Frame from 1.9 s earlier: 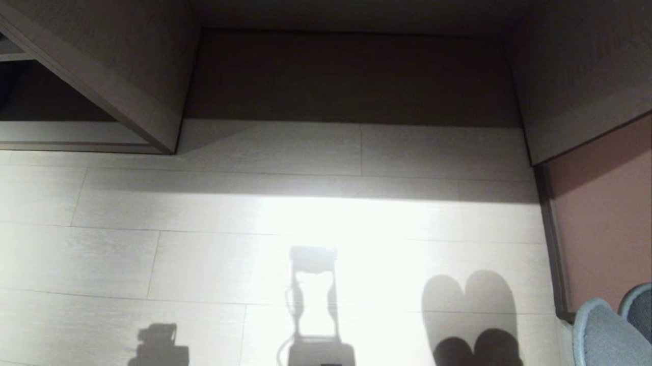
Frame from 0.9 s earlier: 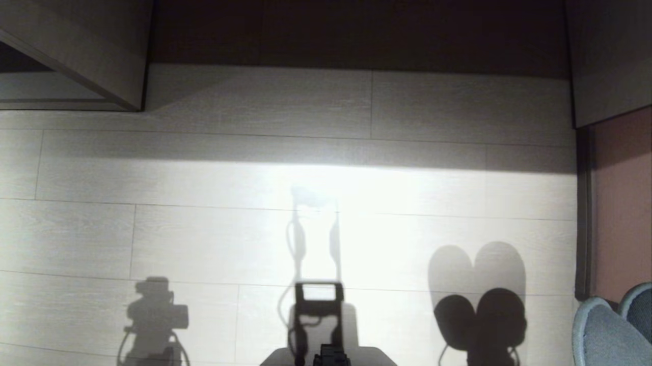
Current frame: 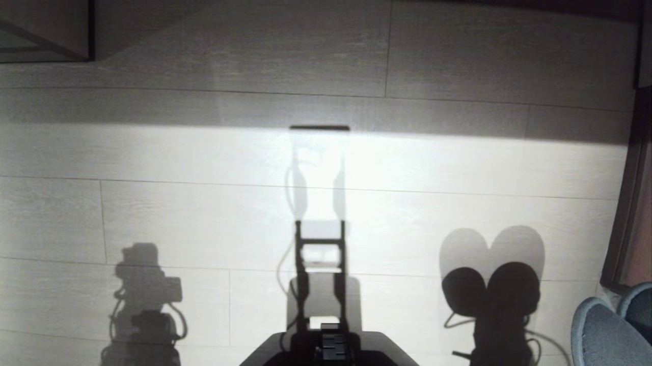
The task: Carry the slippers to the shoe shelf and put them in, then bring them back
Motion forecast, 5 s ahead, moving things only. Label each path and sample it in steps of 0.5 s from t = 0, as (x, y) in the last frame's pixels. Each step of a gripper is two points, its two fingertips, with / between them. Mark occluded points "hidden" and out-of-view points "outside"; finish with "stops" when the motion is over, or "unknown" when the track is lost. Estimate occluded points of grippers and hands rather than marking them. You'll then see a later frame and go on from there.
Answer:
dark grey slipper: (613, 348) (613, 348) (613, 348) (624, 341) (636, 284) (608, 181) (562, 128) (516, 75) (484, 55) (471, 63) (463, 67)
dark grey slipper: (644, 325) (644, 325) (644, 325) (647, 305) hidden (639, 140) (605, 100) (571, 61) (544, 47) (530, 54) (524, 56)
robot's right gripper: outside outside outside outside outside (628, 131)/(631, 131) (576, 12)/(578, 12) (528, 20)/(530, 20) (515, 35)/(517, 35) (506, 39)/(513, 39) (490, 40)/(529, 37)

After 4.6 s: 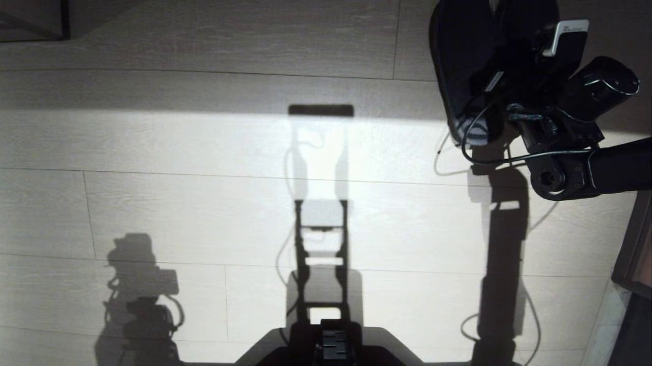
robot's right gripper: (501, 40)/(517, 39) (489, 39)/(532, 36) (482, 50)/(535, 46) (489, 51)/(548, 45) (497, 61)/(560, 53) (518, 74)/(586, 65) (550, 77)/(626, 68) (586, 104)/outside (617, 147)/outside outside outside

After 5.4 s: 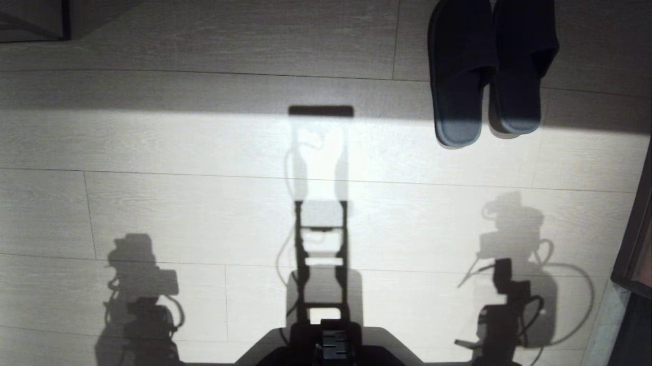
dark grey slipper: (461, 71) (461, 71) (461, 71) (461, 71) (446, 87) (431, 110) (416, 133) (405, 154) (398, 173) (392, 190) (388, 207)
dark grey slipper: (524, 59) (524, 59) (524, 59) (524, 59) (503, 77) (480, 101) (459, 125) (443, 148) (433, 167) (424, 185) (417, 202)

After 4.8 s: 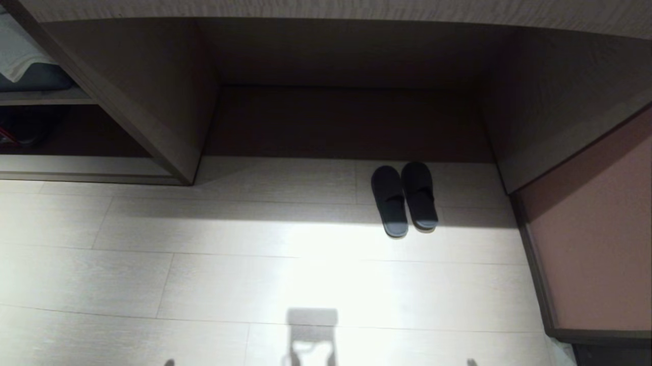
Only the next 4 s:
dark grey slipper: (389, 200) (386, 217) (383, 233) (380, 249) (379, 265) (377, 281) (377, 290) (377, 298) (377, 302)
dark grey slipper: (420, 195) (414, 212) (410, 228) (407, 244) (404, 261) (402, 277) (401, 286) (401, 294) (400, 298)

